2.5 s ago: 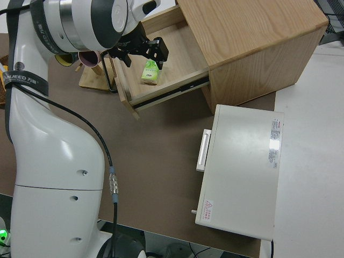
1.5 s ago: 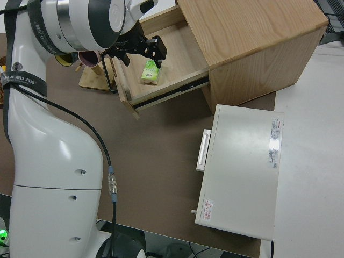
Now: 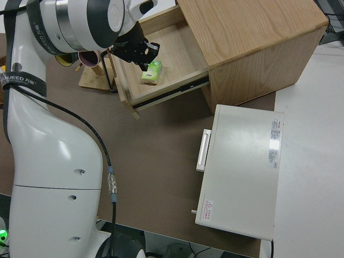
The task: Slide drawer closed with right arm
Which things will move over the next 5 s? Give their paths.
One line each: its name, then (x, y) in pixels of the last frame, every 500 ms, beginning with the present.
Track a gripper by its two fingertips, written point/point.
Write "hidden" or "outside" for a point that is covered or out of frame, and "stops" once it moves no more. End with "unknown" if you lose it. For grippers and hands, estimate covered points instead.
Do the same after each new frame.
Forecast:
wooden drawer with black handle: (156, 60) (156, 60) (156, 60) (156, 60) (156, 60) (156, 60) (156, 60) (156, 60) (156, 60) (156, 60) (165, 56)
green tissue pack: (152, 72) (152, 72) (152, 72) (152, 72) (152, 72) (152, 72) (152, 72) (152, 72) (152, 72) (152, 72) (161, 68)
black robot gripper: (144, 70)/(146, 70) (140, 73)/(143, 73) (119, 76)/(122, 75) (93, 79)/(96, 77) (76, 83)/(79, 81) (74, 88)/(77, 85) (84, 85)/(87, 83) (89, 84)/(93, 82) (97, 82)/(100, 80) (105, 80)/(108, 77) (117, 77)/(119, 75)

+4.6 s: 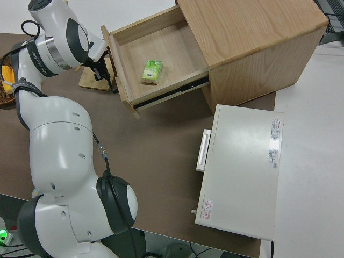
wooden drawer with black handle: (156, 60) (168, 55) (180, 50) (193, 45) (206, 39) (216, 36) (221, 33) (227, 31) stops
green tissue pack: (152, 72) (163, 68) (176, 63) (189, 58) hidden hidden hidden hidden hidden hidden hidden
black robot gripper: (106, 79)/(109, 76) (119, 77)/(122, 74) (131, 71)/(134, 68) (143, 63)/(145, 61) (156, 62)/(159, 59) (167, 62)/(170, 59) (174, 62)/(177, 59) (181, 63)/(185, 60) (169, 64)/(172, 62) (153, 67)/(155, 64) (134, 70)/(137, 68)

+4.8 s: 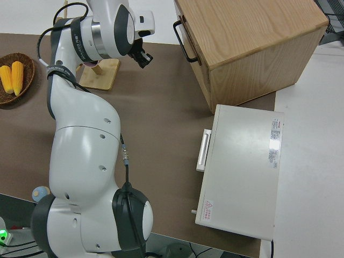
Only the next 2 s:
black robot gripper: (142, 68)/(145, 66) (121, 74)/(124, 71) (126, 74)/(128, 73) (135, 74)/(139, 73) (143, 75)/(149, 75)

